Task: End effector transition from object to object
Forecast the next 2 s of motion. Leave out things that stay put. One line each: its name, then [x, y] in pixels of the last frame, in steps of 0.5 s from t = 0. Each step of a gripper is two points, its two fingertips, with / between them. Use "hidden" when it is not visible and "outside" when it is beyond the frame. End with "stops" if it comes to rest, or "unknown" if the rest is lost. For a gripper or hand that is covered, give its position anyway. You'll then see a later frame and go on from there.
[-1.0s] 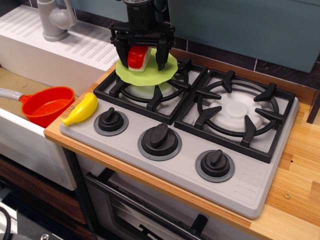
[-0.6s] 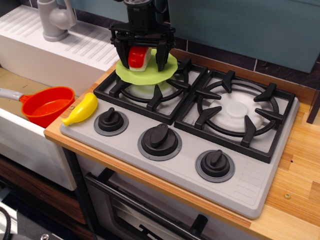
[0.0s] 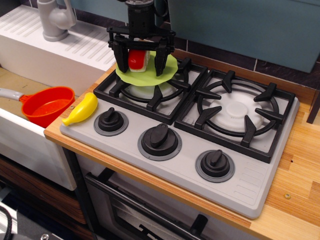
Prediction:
black robot gripper: [124, 73]/[158, 76] [119, 72]/[154, 76] [97, 68]/[133, 74] [81, 84]/[117, 92] [76, 91]/[113, 100]

